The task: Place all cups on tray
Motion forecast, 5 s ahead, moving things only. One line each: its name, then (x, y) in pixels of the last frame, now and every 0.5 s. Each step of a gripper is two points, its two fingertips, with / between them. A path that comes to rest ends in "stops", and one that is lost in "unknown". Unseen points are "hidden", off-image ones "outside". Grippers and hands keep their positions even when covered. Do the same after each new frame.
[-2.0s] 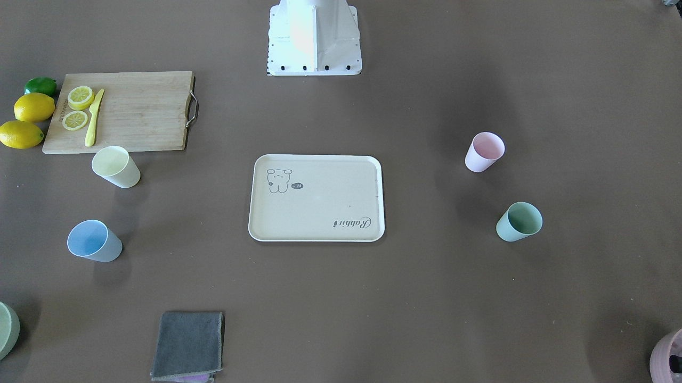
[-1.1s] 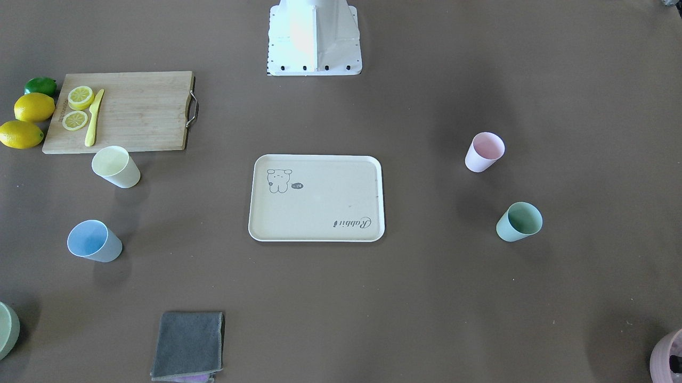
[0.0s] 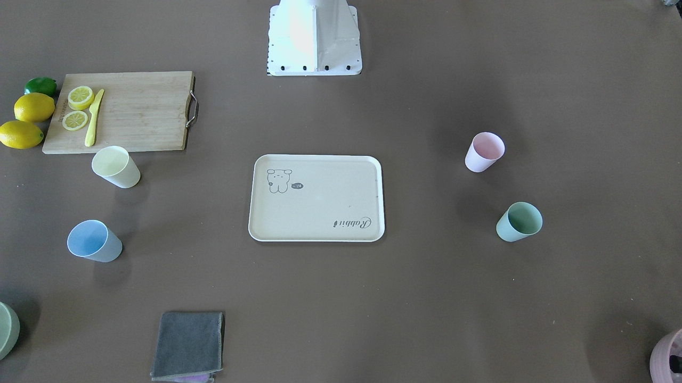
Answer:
green cup: (519, 221) (519, 221) (519, 221) (518, 220) (516, 219) (515, 218) (503, 219) (440, 213) (377, 207) (366, 206) (361, 205)
robot's left gripper: outside outside outside (629, 199)/(590, 193) (576, 220)/(542, 215) (544, 219)/(525, 215) (527, 221)/(526, 221) (474, 221)/(473, 221) (393, 203)/(392, 203) (378, 200)/(376, 200) (392, 199)/(369, 198)
robot's right gripper: outside outside outside (54, 205)/(1, 210) (60, 206)/(7, 212) (60, 206)/(8, 213) (60, 206)/(7, 213) (58, 206)/(6, 212) (58, 207)/(6, 213) (60, 208)/(8, 214) (62, 211)/(11, 217)

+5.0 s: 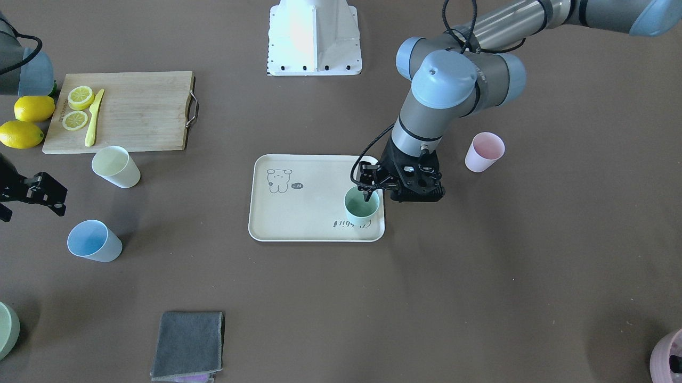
blue cup: (94, 240) (94, 240) (94, 240) (125, 235) (166, 229) (202, 223) (237, 217) (261, 213) stops
robot's left gripper: (395, 199)/(370, 198) (441, 200)/(399, 196) (445, 201)/(404, 197) (450, 202)/(408, 199) (508, 202)/(466, 196) (547, 191)/(506, 184) (551, 189)/(510, 183) (553, 188)/(512, 183) (559, 176)/(521, 172) (528, 157)/(494, 152) (511, 152)/(488, 148)
robot's right gripper: (62, 212)/(11, 217) (77, 233)/(35, 238) (86, 237)/(56, 240) (84, 237)/(82, 237) (142, 228)/(141, 228) (221, 213)/(220, 213) (248, 203)/(246, 203) (261, 204)/(232, 202) (239, 212)/(195, 211) (168, 215)/(119, 218) (145, 215)/(95, 219)

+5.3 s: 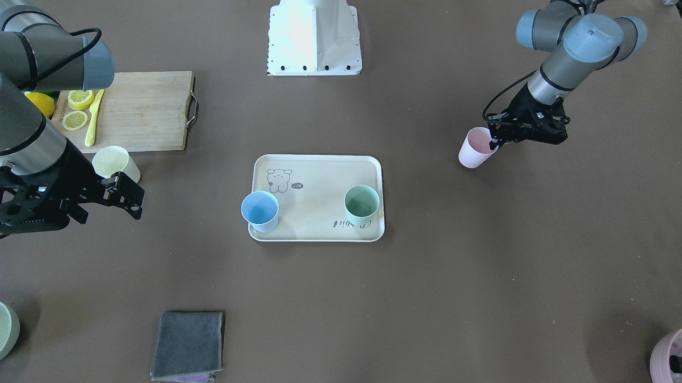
pink cup: (477, 147) (432, 150) (387, 154) (363, 157) stops
cream cup: (116, 166) (116, 166) (116, 166) (116, 166) (116, 166) (116, 166) (116, 166) (125, 164) (134, 162) (158, 160) (208, 160)
robot's left gripper: (495, 148)/(491, 148) (461, 150)/(460, 150) (394, 148)/(393, 148) (378, 158)/(377, 158) (382, 159)/(372, 158) (440, 165)/(399, 160) (489, 173)/(445, 168) (494, 174)/(449, 169) (494, 175)/(450, 170) (504, 175)/(460, 171) (539, 182)/(494, 177)
robot's right gripper: (138, 215)/(88, 220) (106, 210)/(55, 215) (65, 196)/(14, 204) (57, 195)/(6, 202) (53, 189)/(2, 195) (54, 167)/(7, 171) (89, 159)/(47, 160) (109, 164)/(76, 164) (110, 164)/(106, 165) (154, 163)/(152, 163) (242, 153)/(240, 153)

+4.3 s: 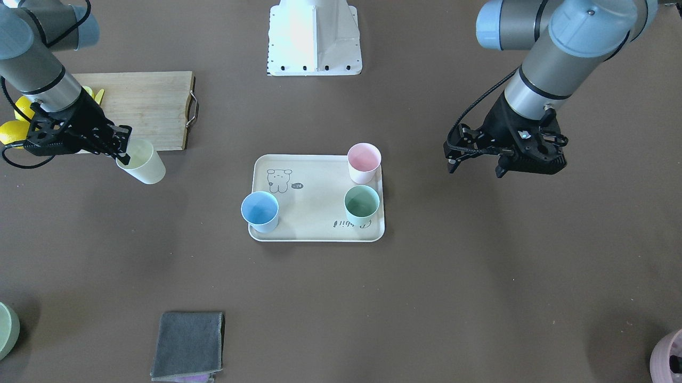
cream cup: (141, 161) (190, 160) (240, 159) (279, 159) stops
robot's left gripper: (496, 174)/(452, 170) (531, 180)/(486, 175) (542, 182)/(497, 177) (543, 182)/(498, 177) (549, 182)/(504, 178) (613, 178)/(567, 172) outside outside outside outside outside
robot's right gripper: (130, 162)/(129, 163) (214, 158)/(212, 158) (266, 154)/(265, 154) (265, 158)/(263, 157) (264, 167)/(237, 166) (169, 194)/(120, 195) outside outside outside outside outside

